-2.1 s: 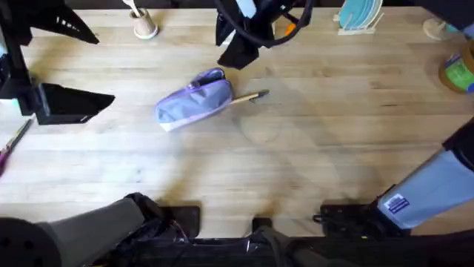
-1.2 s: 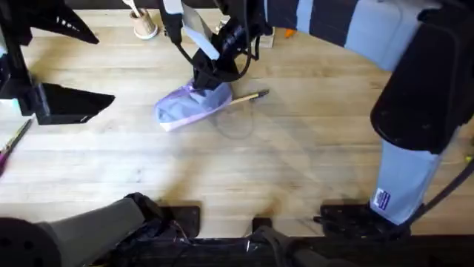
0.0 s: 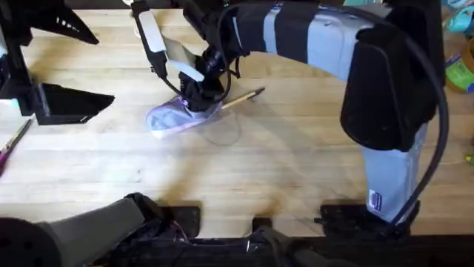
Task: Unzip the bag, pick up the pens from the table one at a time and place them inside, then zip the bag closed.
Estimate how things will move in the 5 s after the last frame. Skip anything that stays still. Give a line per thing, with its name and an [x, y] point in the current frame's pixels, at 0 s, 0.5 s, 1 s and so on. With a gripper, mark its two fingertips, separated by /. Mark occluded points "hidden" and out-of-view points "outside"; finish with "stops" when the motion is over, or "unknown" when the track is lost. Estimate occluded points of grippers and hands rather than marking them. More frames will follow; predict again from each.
tan pen with dark tip: [244, 98] [241, 96] [241, 96] [241, 96] [241, 96] [241, 96] [241, 96] [241, 96] [242, 99] [247, 101] [260, 97]
robot's right gripper: [186, 108]/[183, 99] [192, 118]/[182, 90] [199, 99]/[192, 69] [225, 86]/[217, 53] [249, 106]/[237, 77] [249, 108]/[236, 81] [247, 113]/[233, 87] [242, 116]/[235, 90] [242, 115]/[234, 90] [233, 105]/[232, 104] [247, 101]/[247, 100]

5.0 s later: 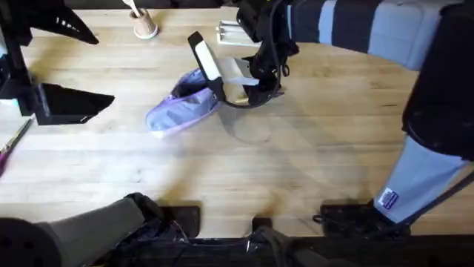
tan pen with dark tip: [260, 97] hidden hidden hidden hidden hidden hidden hidden hidden [180, 107] [180, 107]
robot's left gripper: [98, 41]/[115, 92] [98, 41]/[115, 92] [98, 41]/[115, 92] [98, 41]/[115, 92] [98, 41]/[115, 92] [98, 41]/[115, 92] [98, 41]/[115, 92] [98, 41]/[115, 92] [98, 41]/[115, 92] [100, 44]/[116, 95] [113, 79]/[123, 118]
robot's right gripper: [247, 101]/[247, 100] [222, 60]/[222, 60] [205, 81]/[205, 81] [189, 91]/[189, 91] [174, 94]/[174, 94] [173, 107]/[173, 107] [170, 111]/[170, 111] [179, 124]/[157, 95] [185, 113]/[166, 80] [187, 86]/[185, 47] [182, 78]/[199, 54]

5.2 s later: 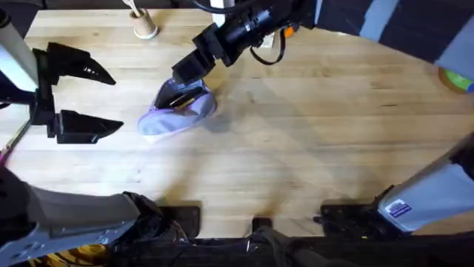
robot's left gripper: [115, 81]/[123, 118] [119, 91]/[123, 124] [117, 95]/[121, 128] [117, 95]/[121, 128] [117, 95]/[121, 128] [117, 95]/[121, 128] [117, 95]/[121, 128] [122, 100]/[126, 132] stops
robot's right gripper: [175, 77]/[197, 59] [140, 100]/[172, 92] [140, 107]/[169, 104] [126, 117]/[156, 114] [121, 114]/[149, 113] [116, 95]/[146, 96] [135, 91]/[163, 83] [149, 103]/[164, 71] [134, 118]/[142, 83] [136, 121]/[143, 90] [136, 120]/[142, 95]

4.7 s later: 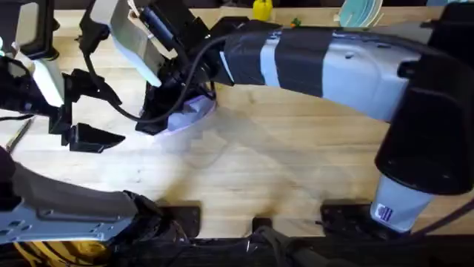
robot's left gripper: [122, 102]/[126, 134] [122, 102]/[126, 134] [122, 102]/[126, 134] [122, 102]/[126, 134] [121, 102]/[126, 134] [121, 102]/[126, 134] [121, 102]/[126, 134] [122, 103]/[126, 134] [123, 97]/[129, 129] [134, 98]/[140, 128] [143, 96]/[147, 114]
robot's right gripper: [137, 121]/[144, 91] [136, 121]/[141, 96] [136, 121]/[141, 97] [139, 123]/[145, 102] [136, 116]/[143, 99] [141, 105]/[141, 105] [142, 104]/[142, 104] [147, 95]/[147, 95] [141, 88]/[141, 88] [145, 82]/[146, 82] [146, 82]/[146, 82]

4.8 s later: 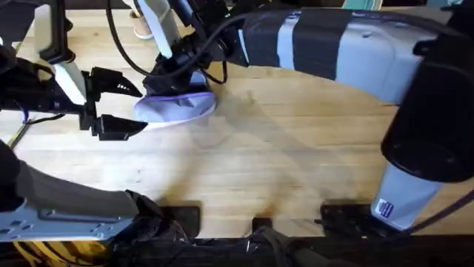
robot's left gripper: [142, 94]/[148, 120] [143, 97]/[147, 112] [149, 104]/[149, 104] [151, 104]/[151, 104] [151, 105]/[151, 105] [148, 91]/[155, 120] [115, 72]/[124, 104] [106, 70]/[114, 104] stops
robot's right gripper: [146, 82]/[146, 82] [146, 82]/[146, 82] [152, 81]/[152, 81] [215, 43]/[215, 43] [200, 44]/[219, 41] [179, 48]/[200, 46] [176, 74]/[199, 69] [165, 87]/[190, 84] [147, 96]/[177, 98] [139, 86]/[168, 92] [141, 82]/[169, 89]

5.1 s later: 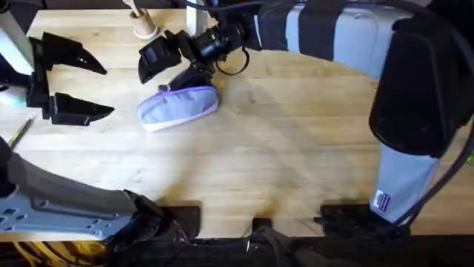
robot's left gripper: [106, 71]/[114, 104] [106, 71]/[114, 104] [106, 71]/[114, 104] [106, 73]/[114, 106] [106, 73]/[114, 106] [106, 73]/[114, 106] [106, 73]/[114, 106] [106, 73]/[114, 106] [106, 73]/[114, 106] [107, 71]/[114, 104] [125, 76]/[131, 108]
robot's right gripper: [141, 77]/[169, 85] [137, 71]/[166, 79] [145, 72]/[180, 71] [135, 83]/[178, 73] [123, 77]/[169, 74] [132, 81]/[172, 78] [143, 83]/[169, 81] [155, 84]/[166, 83] [162, 82]/[162, 82] [150, 70]/[150, 70] [156, 66]/[156, 66]

